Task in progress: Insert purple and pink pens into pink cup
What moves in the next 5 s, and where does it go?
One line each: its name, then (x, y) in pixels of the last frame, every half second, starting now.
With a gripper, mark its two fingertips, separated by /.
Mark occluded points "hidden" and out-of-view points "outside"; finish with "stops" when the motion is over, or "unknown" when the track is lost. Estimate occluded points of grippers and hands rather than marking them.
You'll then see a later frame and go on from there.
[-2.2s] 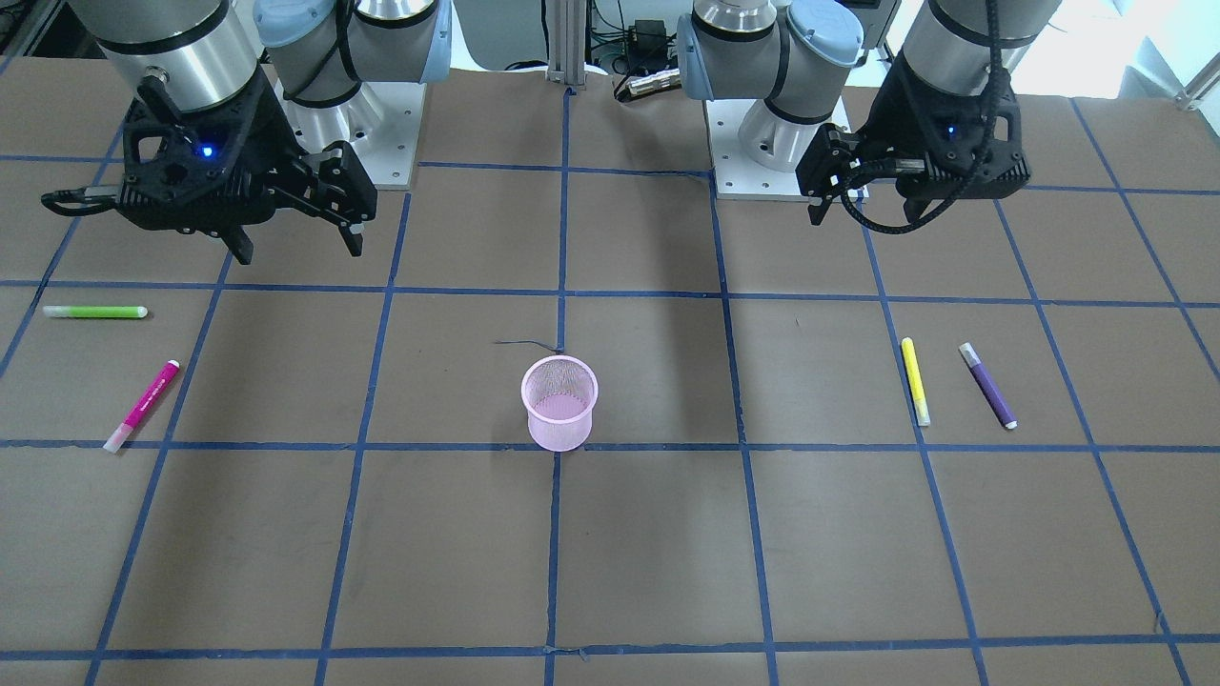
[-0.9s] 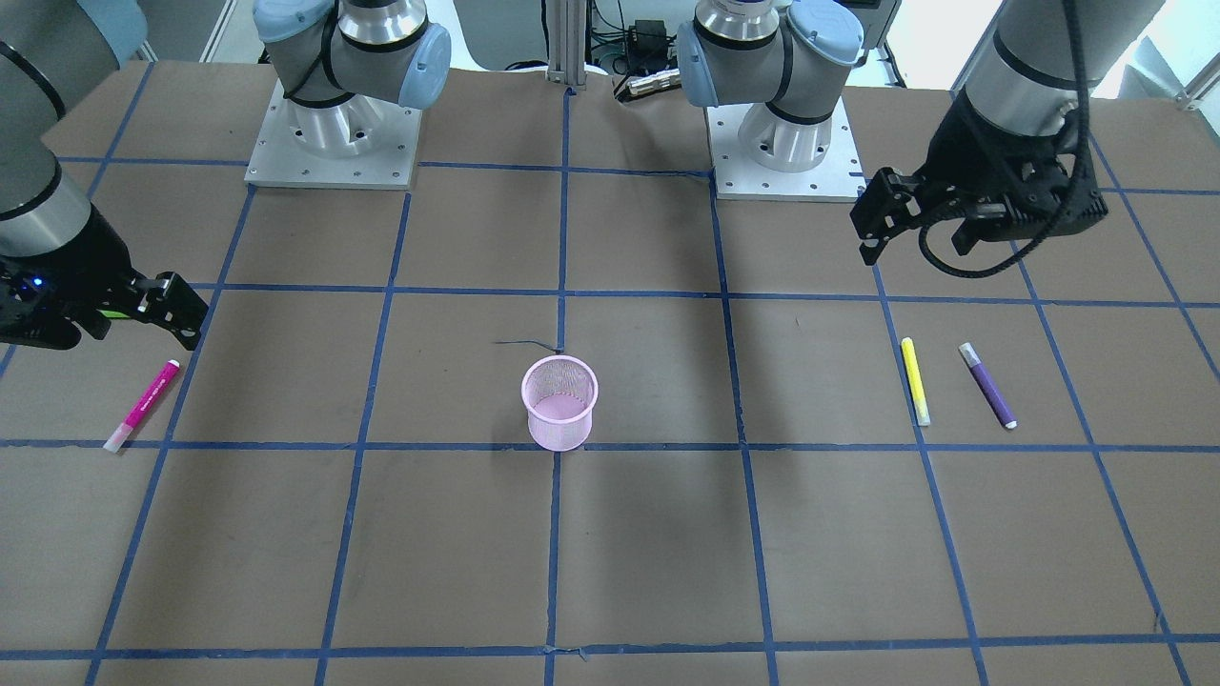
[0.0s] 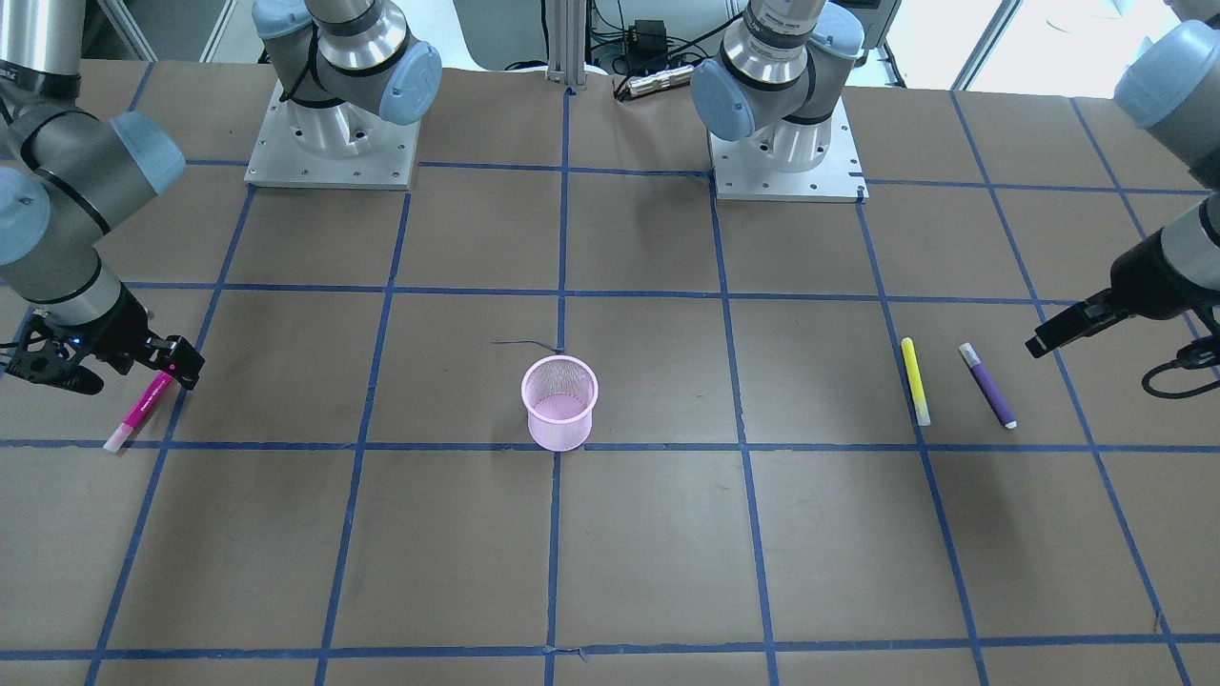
pink pen: (141, 406) (141, 406) (141, 406) (138, 407) (129, 410) (186, 400) (335, 373) (484, 345) (543, 344) (567, 353) (577, 371)
purple pen: (987, 385) (987, 385) (987, 385) (986, 385) (981, 386) (989, 384) (1016, 377) (1043, 370) (1022, 377) (981, 389) (932, 400)
robot's left gripper: (1085, 330)/(1029, 352) (1079, 387)/(1029, 412) (1046, 409)/(999, 432) (1025, 414)/(983, 435) (1006, 423)/(990, 431) (1016, 424)/(1008, 428) (1065, 418)/(1055, 422) (1089, 409)/(1078, 414) (1076, 416)/(1064, 419) (1042, 433)/(1027, 437) (977, 458)/(962, 462)
robot's right gripper: (191, 382)/(128, 366) (182, 383)/(138, 372) (170, 382)/(143, 375) (167, 382)/(146, 377) (148, 380)/(137, 378) (184, 384)/(173, 382) (362, 364)/(352, 362) (536, 315)/(528, 310) (602, 311)/(596, 304) (609, 326)/(603, 318) (600, 345)/(595, 336)

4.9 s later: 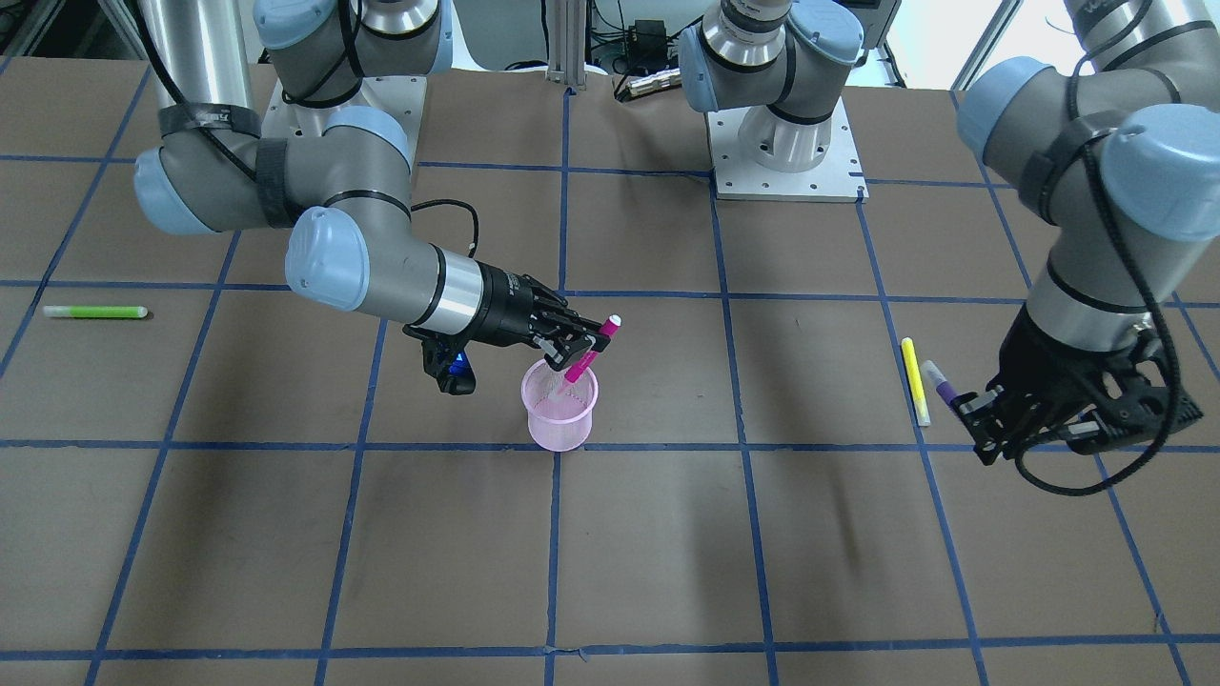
pink pen: (583, 360) (562, 397) stops
purple pen: (953, 398) (881, 405) (764, 400) (647, 394) (611, 391) (574, 387) (563, 394) (555, 401) stops
robot's left gripper: (1000, 452)/(985, 456) (927, 463)/(911, 467) (792, 448)/(777, 453) (659, 420)/(644, 426) (610, 411)/(596, 417) (600, 414)/(587, 420) (599, 414)/(587, 420) (592, 411)/(573, 420) (617, 391)/(548, 421) (722, 385)/(641, 409) (880, 330)/(794, 354)
robot's right gripper: (603, 340)/(598, 331) (575, 382)/(553, 346) (473, 410)/(433, 359) (284, 355)/(216, 316) (212, 336)/(131, 302) (187, 332)/(105, 299) (178, 332)/(95, 300) (165, 325)/(81, 293) (194, 311)/(104, 281) (264, 303)/(172, 280) (348, 286)/(253, 276)

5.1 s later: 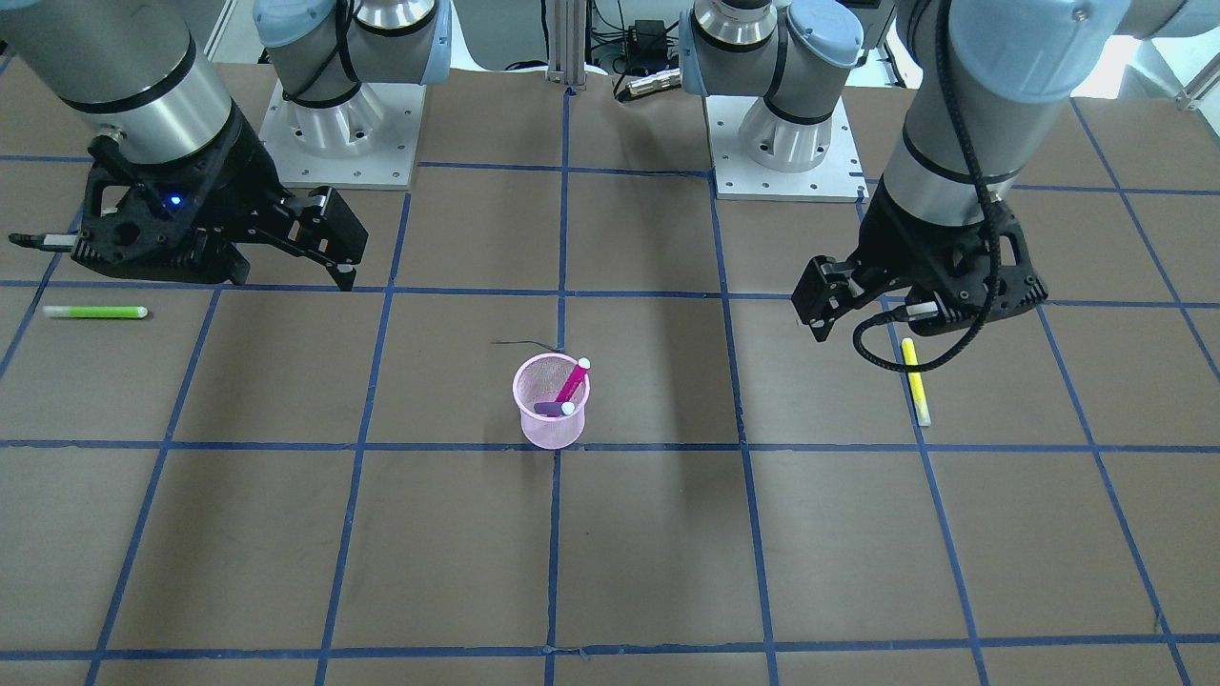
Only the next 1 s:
robot's left gripper: (900, 316)/(813, 338) (873, 258)/(787, 265) (885, 240)/(800, 248)
robot's right gripper: (347, 283)/(251, 276) (331, 276)/(230, 273) (322, 279)/(220, 277)

